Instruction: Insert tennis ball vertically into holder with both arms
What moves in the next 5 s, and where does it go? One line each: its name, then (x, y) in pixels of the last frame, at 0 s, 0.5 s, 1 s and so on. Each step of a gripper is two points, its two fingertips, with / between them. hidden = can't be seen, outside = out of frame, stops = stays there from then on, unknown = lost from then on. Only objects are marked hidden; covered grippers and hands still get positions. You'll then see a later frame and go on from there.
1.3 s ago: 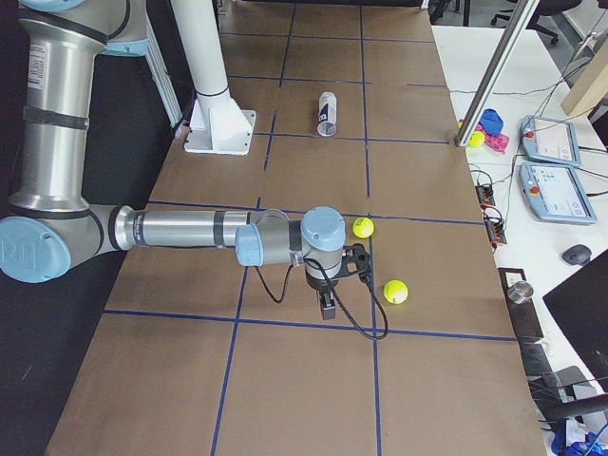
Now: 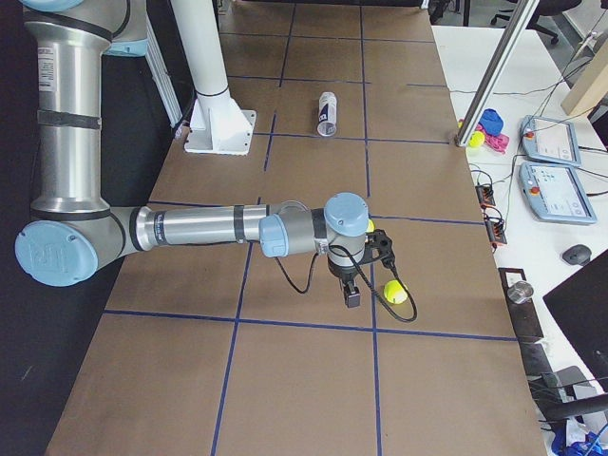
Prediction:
robot's left gripper: outside/(363, 1) (382, 2)/(373, 10) (389, 30)/(374, 36) (380, 59)/(362, 65) (356, 84)/(336, 90) (345, 91)/(323, 96) (338, 102)/(317, 106) (336, 110)/(316, 113) (335, 117)/(315, 120) (335, 124)/(315, 126) (334, 126)/(315, 128)

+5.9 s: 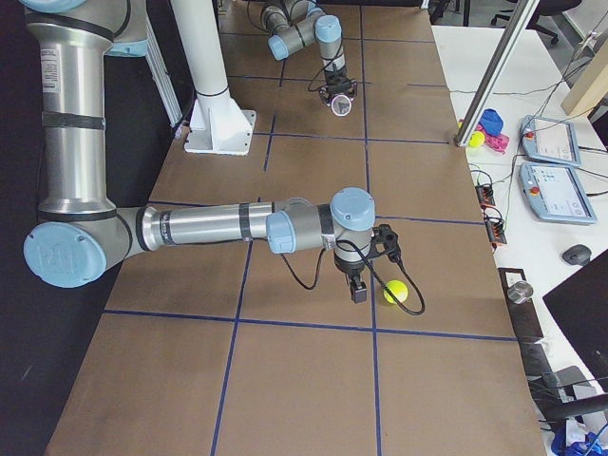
clear tennis ball can: (339, 100) (340, 96) (342, 92) (341, 97) (339, 107) stops
robot's left gripper: (347, 107)/(332, 110) (359, 96)/(343, 100) (356, 88)/(340, 91) (352, 86)/(335, 88) (349, 99)/(332, 101) stops
robot's right gripper: (345, 266)/(356, 296) (345, 266)/(356, 296) (345, 266)/(356, 296) (345, 266)/(356, 296) (345, 266)/(356, 296) (345, 266)/(356, 296) (345, 265)/(356, 296) (351, 255)/(362, 285) (357, 235)/(366, 261) (363, 210)/(372, 234) (363, 206)/(373, 227)

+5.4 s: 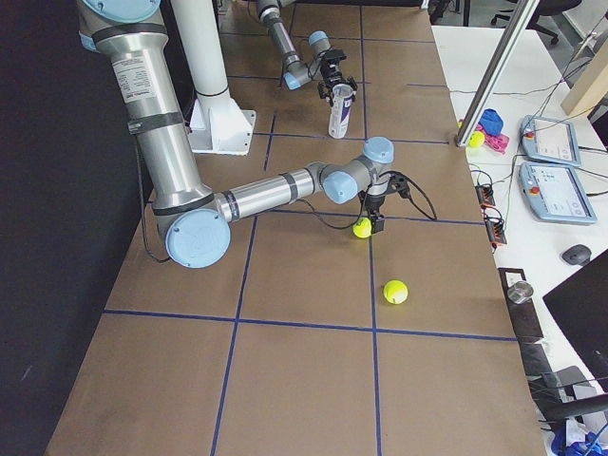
yellow tennis ball: (363, 227) (363, 228) (365, 223) (373, 209) (364, 157) (349, 107) (344, 84) (348, 75) (346, 78) (345, 80) (343, 86)
robot's right gripper: (364, 211)/(373, 232) (357, 218)/(367, 238) (355, 220)/(364, 238) (366, 205)/(373, 218) (363, 154)/(368, 168) (342, 102)/(343, 114) (338, 77)/(337, 88) (344, 74)/(343, 84) (343, 78)/(342, 88) stops

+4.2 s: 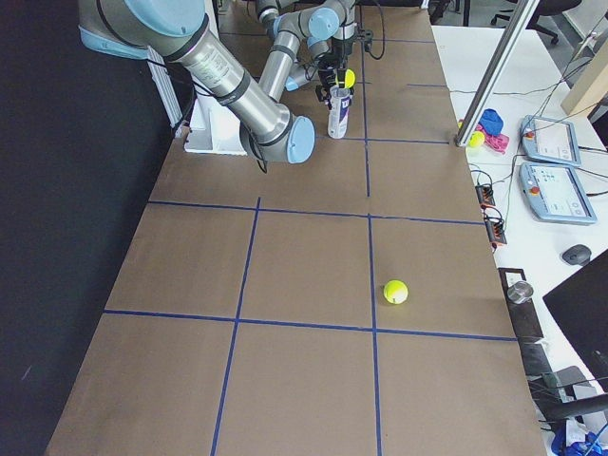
yellow tennis ball: (346, 79) (344, 81) (342, 92) (339, 109) (336, 125) stops
robot's right gripper: (342, 78)/(341, 88) (341, 79)/(341, 89) (340, 80)/(339, 91) (340, 77)/(339, 91) (343, 81)/(343, 96) (356, 98)/(360, 114) (369, 124)/(377, 140) (389, 171)/(403, 190) (403, 229)/(420, 250) (394, 264)/(412, 286) (389, 277)/(406, 299)

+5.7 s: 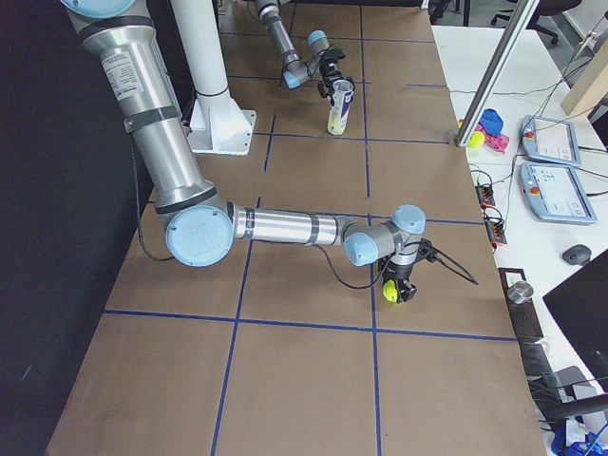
yellow tennis ball: (394, 291) (400, 243) (406, 195) (386, 152) (365, 108) (350, 79) (346, 84) (342, 89) (339, 113) stops
robot's left gripper: (350, 101)/(333, 105) (350, 101)/(333, 105) (350, 101)/(333, 105) (350, 102)/(333, 105) (350, 102)/(333, 105) (350, 102)/(333, 105) (350, 102)/(333, 105) (350, 102)/(333, 105) (351, 101)/(334, 105) (355, 95)/(337, 99) (357, 83)/(336, 87)
robot's right gripper: (385, 283)/(400, 301) (397, 264)/(410, 278) (399, 194)/(409, 209) (378, 123)/(382, 138) (360, 82)/(361, 96) (347, 73)/(346, 85) (344, 70)/(343, 80) (341, 68)/(340, 81) (340, 67)/(339, 82) (345, 77)/(346, 92) (361, 99)/(366, 114)

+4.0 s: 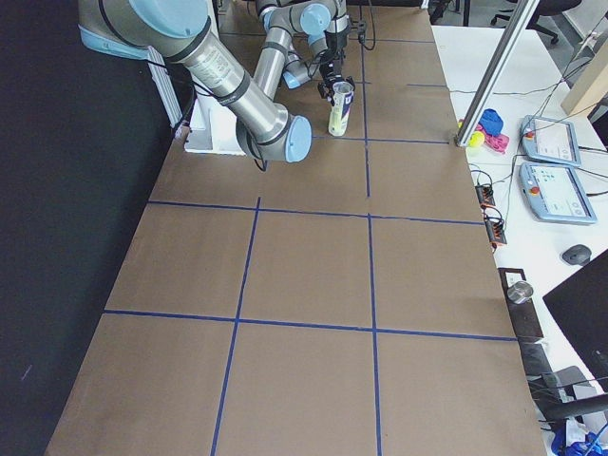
robot's left gripper: (351, 101)/(334, 105) (355, 94)/(337, 98) (357, 83)/(336, 87) (376, 72)/(356, 79) (400, 61)/(384, 70) (413, 43)/(400, 55) (413, 25)/(405, 38) (394, 11)/(388, 22) (372, 3)/(369, 13) outside/(349, 8) outside/(335, 5)
robot's right gripper: (340, 67)/(339, 82) (346, 78)/(347, 93) (362, 100)/(367, 116) (379, 133)/(390, 151) (386, 178)/(402, 200) (367, 229)/(382, 256) (340, 264)/(351, 295) (333, 274)/(344, 306) (329, 278)/(339, 311) (326, 283)/(335, 315) (323, 287)/(332, 320)

